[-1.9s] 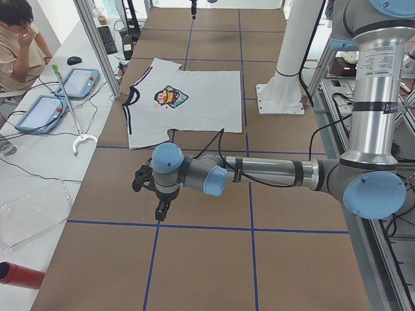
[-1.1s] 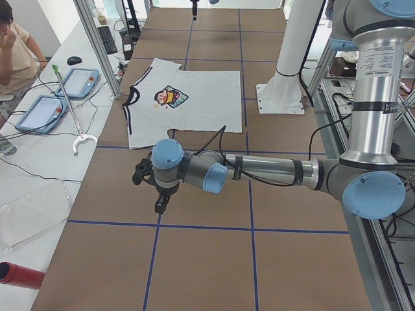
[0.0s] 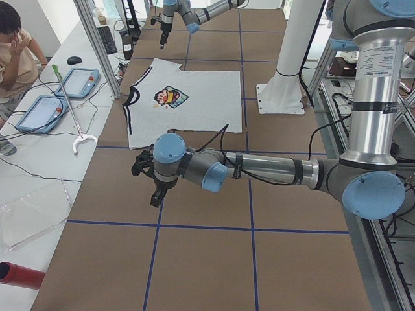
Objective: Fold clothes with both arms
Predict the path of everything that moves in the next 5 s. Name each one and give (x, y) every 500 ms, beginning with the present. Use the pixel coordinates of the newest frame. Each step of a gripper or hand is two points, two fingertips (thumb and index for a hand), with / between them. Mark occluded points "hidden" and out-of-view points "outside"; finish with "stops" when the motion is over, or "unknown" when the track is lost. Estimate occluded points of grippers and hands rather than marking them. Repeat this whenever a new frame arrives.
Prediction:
robot's left gripper: (158, 202)/(170, 182) (157, 202)/(168, 182) (158, 206)/(169, 186) (158, 207)/(170, 187) (158, 206)/(170, 186) (158, 203)/(169, 183) (159, 200)/(171, 180) (159, 199)/(170, 179) (156, 187)/(167, 167) (154, 164)/(161, 146) (144, 149)/(149, 132)
robot's right gripper: (163, 49)/(166, 44) (153, 58)/(157, 53) (153, 62)/(157, 57) (154, 61)/(154, 60) (152, 63)/(152, 63) (152, 74)/(152, 74) (148, 75)/(149, 75) (147, 75)/(148, 75) (146, 76)/(150, 70) (157, 64)/(161, 59) (175, 49)/(177, 46)

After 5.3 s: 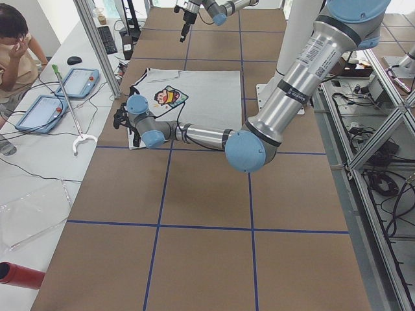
hand on the left: (14, 45)/(19, 39) (18, 41)/(21, 36) (19, 42)/(21, 38) (18, 44)/(21, 41) (18, 45)/(22, 42) (18, 46)/(23, 43) (16, 42)/(20, 37) (13, 36)/(16, 30) (11, 32)/(13, 25) (10, 34)/(11, 27) (9, 35)/(11, 28)
robot's left gripper: (138, 144)/(142, 129) (130, 147)/(132, 135) (131, 152)/(133, 143) (132, 150)/(133, 145) (131, 143)/(131, 143) (133, 125)/(133, 125) (136, 110)/(136, 110) (137, 108)/(137, 108) (141, 106)/(142, 97) (150, 102)/(153, 91) (178, 102)/(179, 90)
robot's right gripper: (181, 43)/(183, 41) (182, 35)/(185, 33) (182, 35)/(185, 33) (182, 35)/(185, 33) (182, 35)/(185, 33) (182, 34)/(184, 33) (182, 34)/(184, 33) (181, 34)/(184, 32) (181, 34)/(184, 33) (185, 41)/(189, 38) (201, 51)/(207, 48)

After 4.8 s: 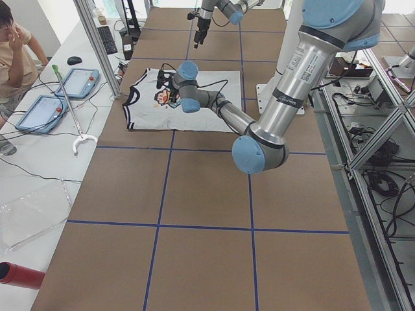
robot's left gripper: (169, 101)/(171, 90) (189, 104)/(190, 91) (190, 104)/(191, 91) (190, 103)/(191, 90) (190, 103)/(191, 90) (190, 103)/(191, 90) (190, 103)/(191, 89) (200, 107)/(199, 93) (226, 125)/(221, 113) (240, 130)/(235, 120) (243, 132)/(238, 123)
robot's right gripper: (196, 49)/(201, 45) (217, 58)/(224, 55) (229, 67)/(237, 63) (236, 73)/(242, 69) (237, 75)/(243, 72) (238, 75)/(241, 73) (239, 73)/(239, 73) (240, 71)/(240, 71) stops

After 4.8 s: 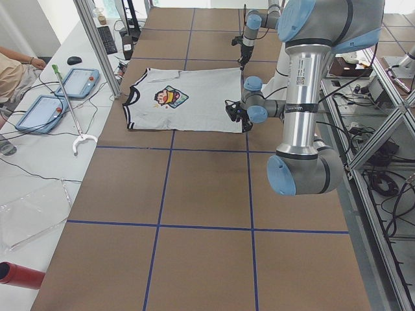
white printed T-shirt: (185, 101) (185, 101) (185, 101) (185, 101) (189, 99) (194, 97) (194, 96) (190, 97) (185, 98) (182, 98) (179, 99)
hand on the right: (40, 67)/(45, 67) outside outside outside outside outside outside outside (36, 73)/(40, 76) stops
robot's left gripper: (243, 132)/(237, 122) (243, 134)/(238, 126) (242, 134)/(238, 128) (241, 134)/(239, 129) (240, 127)/(240, 126) (248, 110)/(248, 110) (261, 100)/(261, 99) (240, 94)/(240, 94) (203, 102)/(203, 102) (183, 111)/(183, 111) (169, 117)/(169, 117)
robot's right gripper: (242, 70)/(242, 70) (242, 70)/(242, 70) (241, 70)/(241, 70) (242, 70)/(242, 70) (241, 70)/(241, 70) (248, 67)/(248, 67) (252, 63)/(252, 63) (232, 55)/(232, 55) (207, 54)/(207, 54) (186, 53)/(186, 53) (170, 57)/(170, 57)

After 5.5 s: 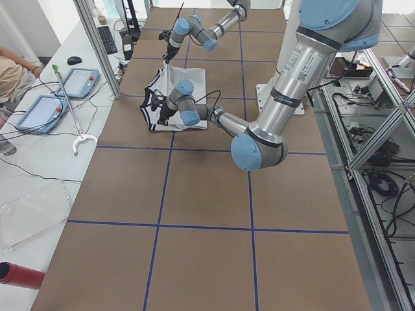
white printed T-shirt: (176, 100) (176, 100) (176, 100) (176, 100) (176, 100) (176, 100) (176, 100) (176, 100) (179, 98) (185, 96) (205, 91)
robot's left gripper: (159, 123)/(159, 123) (154, 124)/(154, 123) (151, 123)/(152, 119) (152, 124)/(152, 120) (151, 124)/(151, 120) (150, 123)/(150, 120) (150, 123)/(150, 120) (150, 124)/(150, 121) (151, 124)/(151, 120) (156, 120)/(156, 116) (175, 111)/(174, 107)
robot's right gripper: (167, 63)/(167, 63) (166, 64)/(166, 64) (165, 61)/(171, 58) (183, 59)/(192, 56) (194, 68)/(203, 64) (197, 72)/(205, 68) (198, 73)/(206, 69) (201, 73)/(204, 71) (204, 70)/(204, 70) (215, 64)/(215, 64) (245, 61)/(246, 60)

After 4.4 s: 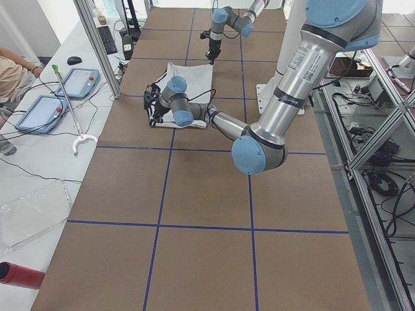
white printed T-shirt: (182, 97) (202, 92) (213, 90) (222, 88) (228, 87) (228, 87) (228, 88) (227, 88) (226, 88) (224, 90) (210, 96)
robot's left gripper: (154, 121)/(154, 117) (173, 111)/(172, 108) (184, 108)/(183, 103) (192, 107)/(190, 101) (209, 114)/(206, 107) (219, 121)/(216, 113) (222, 122)/(219, 114) (222, 122)/(219, 116) (220, 122)/(219, 119) (210, 120)/(210, 120) (177, 115)/(177, 115)
robot's right gripper: (212, 65)/(212, 65) (241, 61)/(241, 61) (265, 59)/(266, 58) (262, 63)/(267, 55) (235, 63)/(244, 56) (221, 61)/(229, 56) (219, 62)/(227, 57) (219, 62)/(227, 57) (220, 62)/(228, 57) (219, 62)/(227, 57) (214, 61)/(222, 56)

